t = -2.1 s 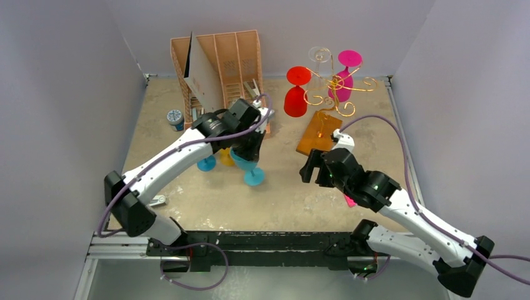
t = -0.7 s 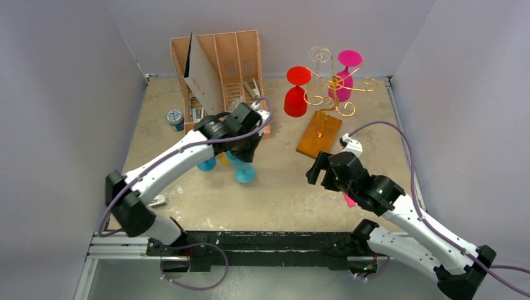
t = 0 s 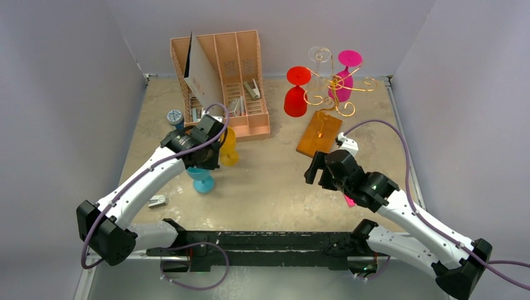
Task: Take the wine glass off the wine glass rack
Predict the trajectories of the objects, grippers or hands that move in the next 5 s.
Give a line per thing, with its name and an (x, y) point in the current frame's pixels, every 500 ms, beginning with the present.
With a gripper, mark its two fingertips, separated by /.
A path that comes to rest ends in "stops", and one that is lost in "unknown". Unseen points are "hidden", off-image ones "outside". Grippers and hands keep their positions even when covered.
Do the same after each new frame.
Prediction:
robot's left gripper: (210, 165)/(211, 166) (212, 167)/(214, 167) (215, 167)/(216, 168) (213, 166)/(214, 166) (207, 168)/(219, 170) (200, 152)/(222, 155) (201, 152)/(224, 155) (200, 153)/(223, 156) (190, 156)/(218, 158) stops
robot's right gripper: (306, 174)/(329, 178) (304, 175)/(327, 179) (301, 174)/(323, 179) (301, 173)/(323, 177) (301, 173)/(323, 177) (295, 172)/(317, 173) (273, 157)/(287, 153) (271, 93)/(289, 90) (296, 72)/(317, 75) (299, 72)/(317, 76) (302, 72)/(314, 75)

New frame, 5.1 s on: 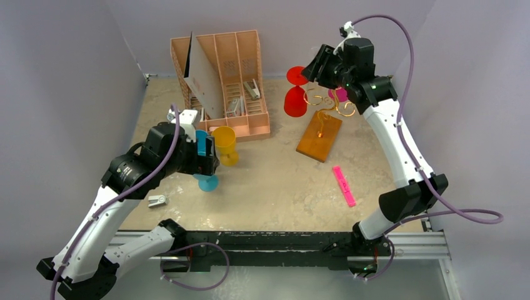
red wine glass: (296, 93) (296, 93) (294, 91) (299, 90) (302, 89) (305, 88) (303, 87) (302, 87) (301, 86) (305, 82) (309, 81)
robot's right gripper: (303, 72)/(315, 75) (305, 71)/(311, 74) (305, 74)/(309, 76) (305, 72)/(307, 73) (306, 72)/(307, 72) (304, 72)/(304, 72) (303, 69)/(303, 69) (302, 66)/(302, 66) (303, 68)/(303, 68) (308, 64)/(308, 64) (314, 66)/(314, 66)

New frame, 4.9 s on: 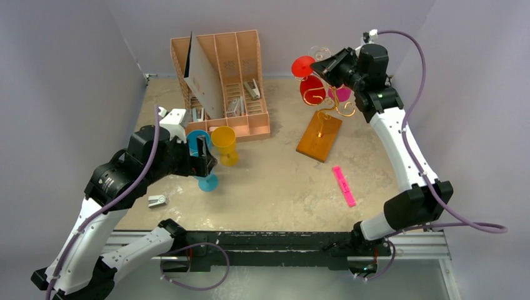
red wine glass: (309, 81) (311, 80) (311, 80) (310, 80) (309, 81) (308, 82) (306, 86) (304, 91) (299, 94) (273, 109) (258, 148)
robot's left gripper: (190, 156)/(216, 160) (192, 156)/(218, 160) (192, 156)/(218, 160) (192, 156)/(218, 160) (192, 156)/(218, 160) (192, 156)/(218, 160) (191, 157)/(217, 161) (191, 157)/(217, 161) (192, 157)/(218, 160) (192, 157)/(218, 160) (209, 151)/(229, 158)
robot's right gripper: (313, 65)/(313, 65) (313, 66)/(313, 66) (312, 68)/(312, 68) (313, 70)/(313, 70) (316, 68)/(316, 68) (317, 68)/(317, 68) (318, 74)/(318, 74) (315, 77)/(315, 77) (307, 80)/(307, 80) (278, 98)/(278, 98) (264, 145)/(264, 145)

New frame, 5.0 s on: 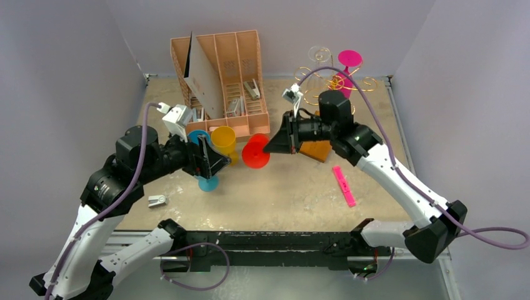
red wine glass: (257, 151) (255, 156) (253, 161) (253, 162) (256, 159) (262, 153) (262, 154) (258, 163) (258, 164) (258, 162) (258, 159)
robot's left gripper: (211, 150)/(230, 158) (244, 161)/(251, 166) (252, 167)/(253, 167) (254, 167)/(255, 168) (253, 167)/(254, 167) (249, 164)/(255, 170) (250, 166)/(255, 171) stops
robot's right gripper: (264, 148)/(264, 148) (261, 163)/(261, 163) (262, 161)/(262, 161) (262, 168)/(263, 163) (260, 169)/(260, 169) (267, 165)/(267, 165) (266, 165)/(266, 165) (264, 171)/(264, 171) (261, 175)/(261, 172) stops

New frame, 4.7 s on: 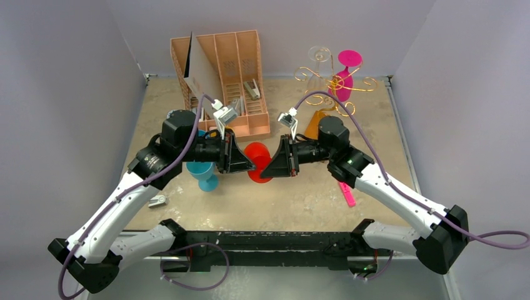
red wine glass: (258, 162) (259, 157) (257, 156) (255, 161) (256, 170) (249, 178) stops
robot's left gripper: (256, 166)/(256, 166) (247, 161)/(257, 170) (225, 155)/(243, 163) (219, 152)/(239, 160) (230, 155)/(248, 164) (244, 158)/(256, 165) (248, 164)/(254, 168) (248, 169)/(250, 171) stops
robot's right gripper: (260, 174)/(260, 174) (262, 177)/(262, 177) (265, 187)/(265, 187) (270, 189)/(270, 189) (270, 196)/(270, 196) (266, 200)/(266, 200) (265, 198)/(265, 198) (266, 199)/(266, 199) (266, 198)/(266, 198) stops

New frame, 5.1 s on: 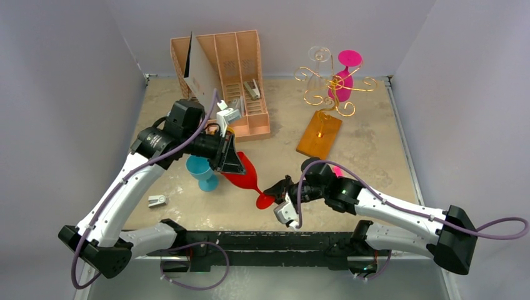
red wine glass: (245, 177) (241, 176) (236, 175) (232, 177) (234, 173) (232, 168) stops
robot's left gripper: (246, 171)/(246, 172) (244, 172)/(244, 172) (239, 169)/(240, 169) (237, 171)/(238, 171) (240, 173)/(241, 174) (241, 166)/(242, 167) (236, 170)/(237, 171) (240, 168)/(241, 169) (240, 167)/(241, 168) (236, 166)/(240, 169) (234, 157)/(247, 165)
robot's right gripper: (264, 195)/(263, 193) (266, 196)/(262, 188) (270, 191)/(269, 179) (273, 176)/(287, 164) (293, 165)/(311, 166) (310, 166)/(327, 173) (311, 168)/(329, 175) (315, 166)/(333, 174) (318, 165)/(336, 172) stops

